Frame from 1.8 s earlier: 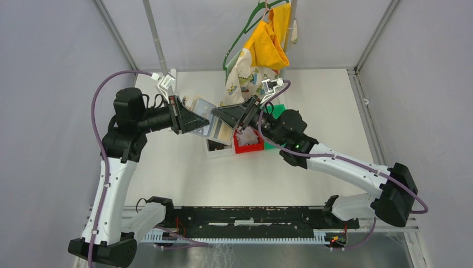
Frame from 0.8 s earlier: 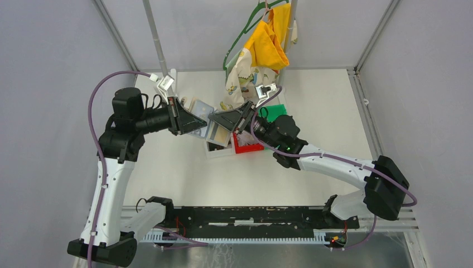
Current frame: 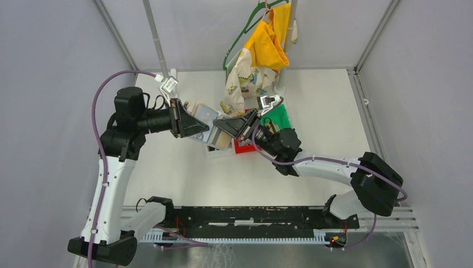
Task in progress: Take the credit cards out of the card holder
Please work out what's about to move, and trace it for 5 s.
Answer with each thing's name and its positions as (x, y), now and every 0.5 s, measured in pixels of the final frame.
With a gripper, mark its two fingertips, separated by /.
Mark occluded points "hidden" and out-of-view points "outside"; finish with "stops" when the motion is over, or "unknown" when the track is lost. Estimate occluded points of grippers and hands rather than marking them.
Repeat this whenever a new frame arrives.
robot's right gripper: (213, 122)/(213, 122) (218, 128)/(218, 128) (213, 130)/(213, 129) (209, 127)/(209, 127) (214, 133)/(214, 133) (217, 133)/(216, 132) (215, 131)/(214, 130) (221, 134)/(221, 134) (223, 133)/(222, 132) (222, 133)/(220, 130) (215, 129)/(215, 128)

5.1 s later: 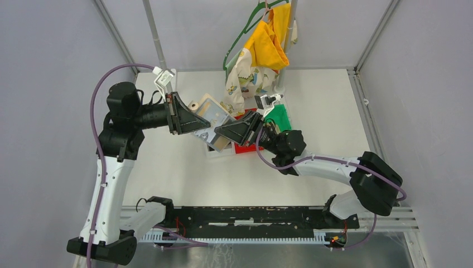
tan and grey card holder: (214, 122) (217, 124) (219, 124) (218, 124) (216, 122) (213, 121) (210, 129) (210, 136) (211, 145) (212, 154) (213, 162)
silver credit card: (210, 130) (214, 132) (219, 133) (221, 135) (233, 137) (246, 124) (246, 131) (244, 133) (245, 133) hidden hidden
robot's left gripper: (210, 123)/(211, 124) (211, 125)/(212, 126) (212, 124)/(212, 125) (212, 124)/(212, 125) (211, 122)/(211, 123) (206, 119)/(207, 120) (204, 128)/(205, 130) (204, 135)/(205, 137) (204, 144)/(205, 146) (207, 154)/(207, 157) (208, 160)/(208, 163)
robot's right gripper: (215, 128)/(215, 128) (220, 132)/(220, 132) (226, 136)/(226, 136) (227, 135)/(224, 132) (230, 134)/(230, 134) (248, 120)/(248, 120) (250, 130)/(250, 130) (245, 132)/(250, 129) (242, 122)/(256, 110) (228, 162)/(231, 144) (215, 166)/(216, 156)

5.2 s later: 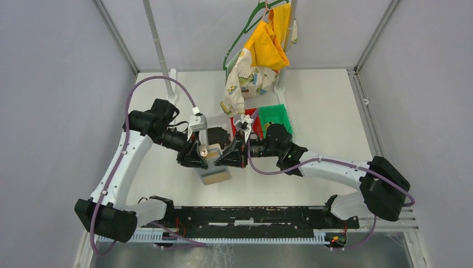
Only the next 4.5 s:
tan and grey card holder: (214, 165) (229, 170) (246, 175) (254, 176) (256, 173) stops
robot's left gripper: (208, 160)/(208, 167) (201, 147)/(206, 163) (192, 138)/(200, 154) (177, 132)/(189, 145) (171, 133)/(186, 144) (164, 137)/(181, 141) (159, 133)/(175, 132) (160, 132)/(176, 130) (166, 124)/(184, 123) (166, 126)/(184, 125)
robot's right gripper: (215, 161)/(216, 160) (241, 173)/(241, 172) (257, 169)/(258, 167) (252, 187)/(260, 169) (259, 137)/(280, 127) (315, 130)/(338, 137) (333, 143)/(354, 151) (330, 130)/(352, 136) (325, 129)/(348, 132) (324, 129)/(347, 132)

